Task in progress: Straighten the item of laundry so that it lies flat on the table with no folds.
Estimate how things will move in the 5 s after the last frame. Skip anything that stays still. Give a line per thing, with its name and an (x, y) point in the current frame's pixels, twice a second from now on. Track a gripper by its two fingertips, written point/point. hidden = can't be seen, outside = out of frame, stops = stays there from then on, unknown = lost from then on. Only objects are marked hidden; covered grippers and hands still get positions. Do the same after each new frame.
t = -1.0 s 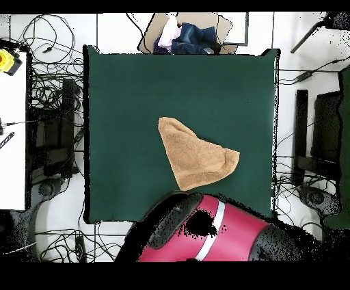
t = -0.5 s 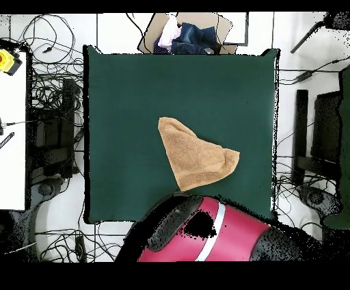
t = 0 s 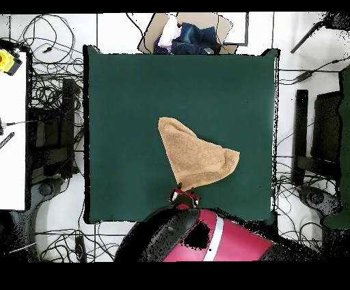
tan towel: (194, 156) (194, 156) (194, 156) (194, 156) (194, 156) (194, 156) (194, 156) (194, 157) (194, 157) (191, 162) (185, 171)
gripper: (180, 186)/(189, 189) (183, 183)/(192, 186) (182, 181)/(191, 184) (182, 180)/(190, 182) (182, 179)/(190, 182) (182, 179)/(190, 182) (184, 180)/(190, 182) (186, 180)/(189, 181) (187, 181)/(188, 181) (181, 190)/(181, 190) (174, 201)/(174, 201)

